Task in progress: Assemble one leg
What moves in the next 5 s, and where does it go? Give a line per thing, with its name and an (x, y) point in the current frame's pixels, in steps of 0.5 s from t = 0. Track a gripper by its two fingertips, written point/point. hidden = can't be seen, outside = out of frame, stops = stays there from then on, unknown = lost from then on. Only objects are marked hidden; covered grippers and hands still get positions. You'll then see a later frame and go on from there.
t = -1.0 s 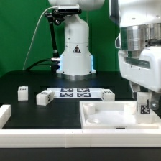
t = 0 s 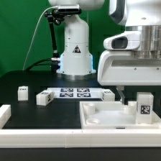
white table leg with marker tags: (145, 109) (144, 109) (143, 108) (144, 109) (144, 109) (142, 109) (142, 109) (142, 109) (142, 109) (143, 109) (134, 109)
white square tabletop with corner sockets: (118, 116) (117, 116) (118, 116) (118, 116) (117, 115) (116, 115) (116, 115) (116, 115) (116, 115) (117, 116) (110, 114)
gripper: (128, 104)/(158, 104) (136, 104)/(150, 104) (137, 104)/(150, 105) (142, 103)/(150, 106) (146, 103)/(146, 107) (146, 101)/(147, 109) (139, 101)/(156, 108) (133, 103)/outside (130, 104)/(160, 105) (137, 105)/(151, 105) (126, 104)/(139, 106)

